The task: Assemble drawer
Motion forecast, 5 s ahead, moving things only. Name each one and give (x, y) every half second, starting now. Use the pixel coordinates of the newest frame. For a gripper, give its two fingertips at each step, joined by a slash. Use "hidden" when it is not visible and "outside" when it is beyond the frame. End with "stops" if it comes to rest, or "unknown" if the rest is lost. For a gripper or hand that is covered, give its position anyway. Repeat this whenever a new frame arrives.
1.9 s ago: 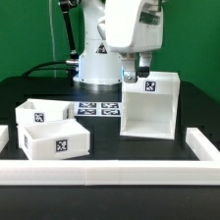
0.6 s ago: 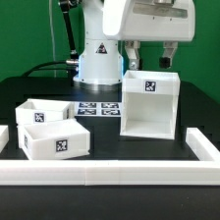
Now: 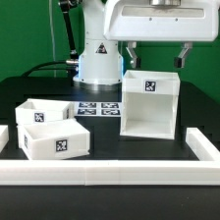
white drawer housing: (150, 104) (150, 104) (150, 104) (150, 104) (150, 104) (144, 105) (140, 106) (137, 116) (140, 126) (141, 123) (147, 119)
gripper: (140, 67)/(176, 67) (143, 68)/(179, 69) (153, 72)/(186, 73) (160, 81)/(191, 82) (169, 85)/(184, 86) (172, 85)/(173, 85) (165, 85)/(167, 85) (165, 92)/(166, 92) (171, 101)/(173, 101) (175, 101)/(177, 101) (178, 100)/(180, 101)

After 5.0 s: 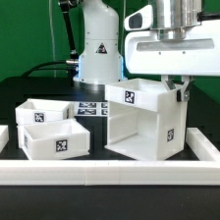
white drawer housing: (147, 119) (154, 118) (162, 119) (171, 126) (178, 130) stops
gripper: (178, 100)/(180, 101) (181, 100)/(182, 100) (182, 102)/(183, 102) (194, 111)/(195, 112) (201, 116)/(202, 117) (197, 113)/(207, 119) (178, 100)/(206, 107) (166, 77)/(201, 78) (134, 75)/(174, 75) (124, 75)/(164, 75) (98, 84)/(137, 82)

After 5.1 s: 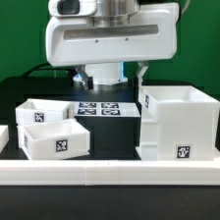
white drawer with knob: (54, 140) (54, 140) (54, 140) (54, 140) (54, 140) (55, 140) (57, 140) (62, 139) (72, 138) (80, 140) (91, 141)
gripper: (94, 87)/(133, 85) (82, 102)/(120, 98) (71, 107)/(107, 102) (59, 123)/(93, 119) (61, 138)/(94, 132) (64, 140)/(92, 135) (78, 138)/(80, 138) (79, 137)/(81, 137) (91, 134)/(93, 133) (91, 135)/(92, 135) (88, 135)/(89, 134)

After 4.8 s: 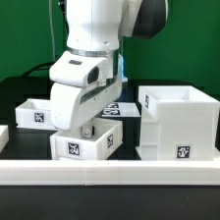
white drawer with knob: (87, 141) (98, 141) (105, 141) (110, 143) (117, 146) (122, 148) (127, 149) (132, 149) (136, 150) stops
gripper: (90, 134)/(91, 133) (86, 135)/(86, 134) (84, 136)/(84, 135) (94, 140)/(94, 139) (94, 140)/(94, 139) (104, 143)/(104, 142) (105, 145)/(105, 144) (112, 145)/(112, 144) (117, 146)/(117, 145) (117, 149)/(115, 143) (119, 140)/(116, 126)

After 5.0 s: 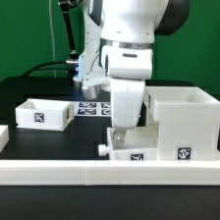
white drawer with knob: (135, 150) (135, 150) (135, 150) (135, 150) (136, 150) (137, 149) (141, 149) (148, 150) (163, 150) (167, 150) (171, 150)
gripper: (119, 140)/(116, 126) (102, 121)/(100, 108) (80, 126)/(80, 112) (73, 147)/(72, 130) (90, 154)/(89, 136) (102, 154)/(100, 135) (106, 154)/(102, 136) (117, 154)/(112, 135) (129, 155)/(121, 136) (143, 155)/(133, 136) (126, 154)/(118, 135)

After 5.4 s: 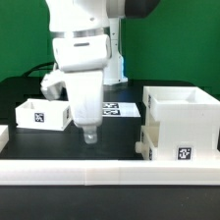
gripper: (92, 142)/(90, 126) (80, 124)/(82, 114) (79, 116)/(83, 108) (62, 112)/(79, 105) (51, 104)/(77, 99) (46, 103)/(78, 100) (47, 104)/(78, 103) (52, 106)/(82, 105) (52, 115)/(80, 115) (54, 119)/(82, 119) (66, 119)/(70, 119)

